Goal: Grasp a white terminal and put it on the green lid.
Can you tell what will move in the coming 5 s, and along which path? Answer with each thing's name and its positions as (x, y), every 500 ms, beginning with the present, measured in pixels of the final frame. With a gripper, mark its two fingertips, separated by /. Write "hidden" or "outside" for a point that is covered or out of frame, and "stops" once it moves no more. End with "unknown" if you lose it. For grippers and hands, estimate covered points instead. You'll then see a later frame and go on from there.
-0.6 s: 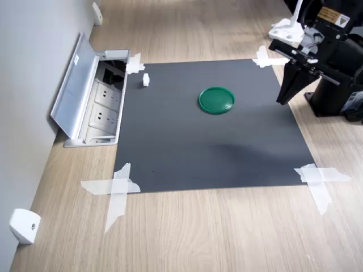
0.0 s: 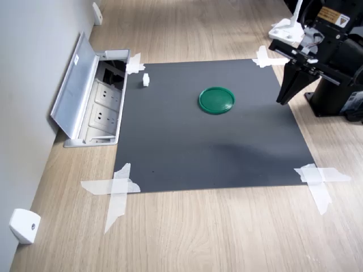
black robot gripper: (278, 101)/(282, 104) (278, 98)/(285, 101) (278, 95)/(287, 98) (259, 86)/(270, 89) (210, 66)/(225, 70) (160, 46)/(181, 52) (132, 47)/(154, 52) (131, 64)/(152, 67) (136, 72)/(154, 75) (138, 74)/(151, 76) (140, 75)/(148, 77)

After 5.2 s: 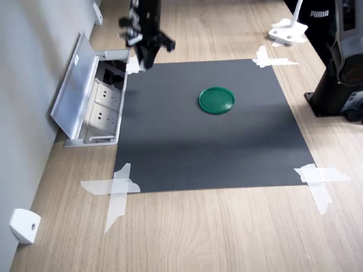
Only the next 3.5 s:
white terminal block: (144, 65) (196, 50) (233, 72) (229, 80) (224, 88) (221, 94) stops
black robot gripper: (141, 66)/(147, 69) (193, 53)/(200, 56) (230, 74)/(236, 77) (224, 80)/(232, 85) (218, 86)/(228, 92) (213, 91)/(225, 98) outside outside

